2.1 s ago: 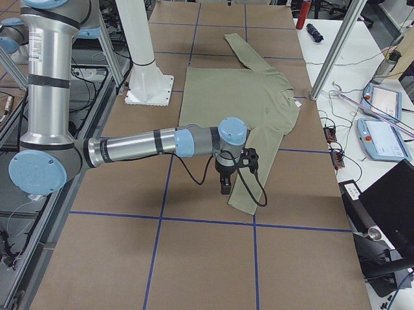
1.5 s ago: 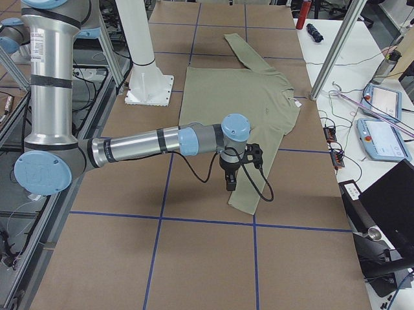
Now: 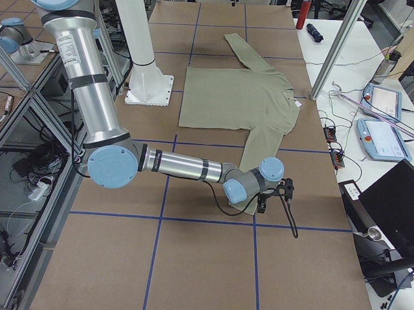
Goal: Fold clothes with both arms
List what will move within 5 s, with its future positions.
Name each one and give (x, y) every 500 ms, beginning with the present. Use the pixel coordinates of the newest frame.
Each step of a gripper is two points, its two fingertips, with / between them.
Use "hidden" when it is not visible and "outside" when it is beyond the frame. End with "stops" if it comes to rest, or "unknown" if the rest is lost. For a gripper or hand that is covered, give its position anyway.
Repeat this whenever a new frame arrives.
olive green long-sleeve shirt: (245, 108) (245, 108) (245, 108) (245, 108) (245, 106) (244, 102) (241, 98) stops
robot's left gripper: (237, 4)/(233, 8) (238, 4)/(234, 8) (239, 4)/(235, 8) (239, 3)/(236, 7) (240, 3)/(236, 7) (241, 2)/(237, 6) (240, 2)/(237, 6) (240, 2)/(237, 6) (239, 13)/(237, 17) (239, 24)/(238, 28) (235, 30)/(235, 34)
robot's right gripper: (261, 190)/(259, 209) (257, 197)/(254, 214) (255, 200)/(252, 214) (254, 205)/(254, 206) (261, 180)/(261, 181) (262, 120)/(262, 121) (262, 72)/(261, 73) (256, 66)/(256, 67) (256, 58)/(252, 65) (252, 55)/(246, 68) (248, 62)/(241, 75)

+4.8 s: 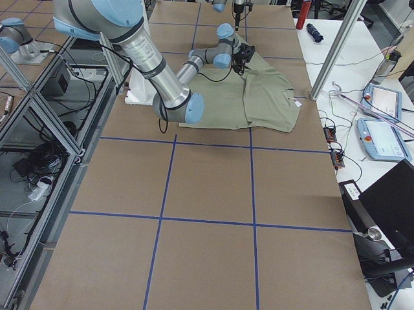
robot's left gripper: (237, 28)/(236, 32) (234, 32)/(233, 36) (233, 34)/(233, 37) (233, 34)/(232, 37) (233, 35)/(232, 37) (234, 36)/(234, 36) (234, 33)/(234, 33) (234, 52)/(234, 52) (251, 84)/(251, 84) (255, 103)/(255, 103) (248, 100)/(253, 99)
robot's right gripper: (249, 60)/(243, 73) (245, 66)/(239, 80) (242, 72)/(236, 86) (242, 73)/(236, 87) (243, 72)/(236, 87) (243, 74)/(236, 88) (241, 84)/(235, 98) (234, 110)/(229, 126) (231, 122)/(226, 138) (231, 124)/(225, 141) (228, 122)/(222, 138)

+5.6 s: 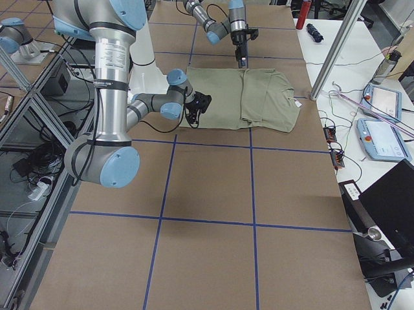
robot's left gripper: (241, 70)/(243, 68) (236, 62)/(238, 60) (236, 63)/(238, 61) (236, 63)/(238, 61) (236, 63)/(238, 61) (234, 65)/(237, 65) (213, 66)/(216, 68) (200, 65)/(203, 68) (196, 65)/(199, 69) (193, 65)/(196, 69) (191, 66)/(193, 70)
robot's right gripper: (205, 110)/(198, 123) (189, 113)/(182, 126) (186, 118)/(179, 128) (184, 120)/(179, 128) (182, 124)/(182, 125) (182, 122)/(182, 122) (182, 121)/(182, 121) (182, 118)/(182, 118) stops

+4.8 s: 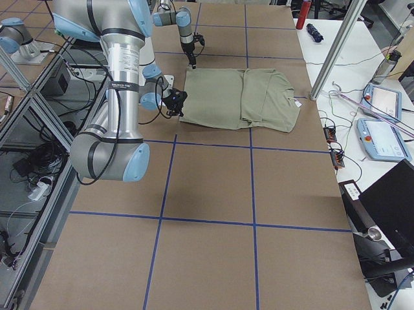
olive green long-sleeve shirt: (239, 98) (239, 98) (239, 98) (239, 98) (238, 97) (235, 96) (229, 94) (232, 94) (239, 96) (246, 97) (250, 98)
robot's left gripper: (192, 65)/(194, 70) (190, 66)/(192, 71) (188, 67)/(190, 71) (188, 68)/(189, 71) (187, 68)/(187, 68) (178, 61)/(178, 61) (174, 55)/(174, 55) (188, 53)/(188, 53) (212, 58)/(212, 58) (231, 60)/(231, 60) (252, 57)/(252, 57)
robot's right gripper: (182, 116)/(182, 116) (182, 116)/(182, 116) (182, 116)/(182, 116) (182, 116)/(182, 116) (182, 114)/(182, 114) (173, 104)/(173, 104) (169, 102)/(169, 102) (187, 101)/(187, 102) (218, 107)/(218, 107) (245, 109)/(245, 109) (263, 114)/(263, 114)

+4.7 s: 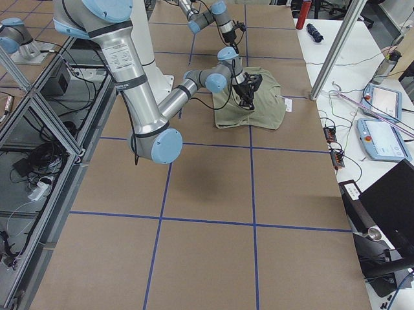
robot's left gripper: (238, 60)/(238, 60) (256, 57)/(256, 57) (262, 62)/(262, 62) stops
robot's right gripper: (252, 110)/(252, 110) (266, 116)/(266, 116) (271, 117)/(271, 117) (274, 119)/(274, 119) (276, 120)/(276, 120) (276, 120)/(276, 120) (277, 119)/(276, 120) (268, 108)/(265, 114) (248, 109)/(242, 117) (240, 114)/(233, 121) (235, 121)/(228, 127)

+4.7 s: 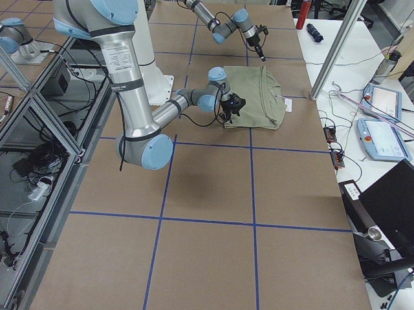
olive green long-sleeve shirt: (253, 98) (253, 98) (253, 98) (244, 100) (234, 103) (222, 106) (201, 112) stops
robot's left gripper: (263, 60)/(264, 62) (264, 60)/(264, 62) (264, 60)/(264, 62) (264, 60)/(264, 62) (261, 59)/(262, 60) (243, 56)/(244, 57) (230, 60)/(231, 61) (217, 68)/(220, 69) (211, 75)/(214, 77) stops
robot's right gripper: (238, 116)/(231, 123) (234, 122)/(227, 128) (233, 122)/(225, 128) (228, 127)/(228, 127) (210, 120)/(210, 121) (176, 108)/(176, 108) (150, 107)/(149, 108) (175, 98)/(165, 106) (193, 93)/(181, 103) (195, 94)/(184, 105) (197, 93)/(185, 104)

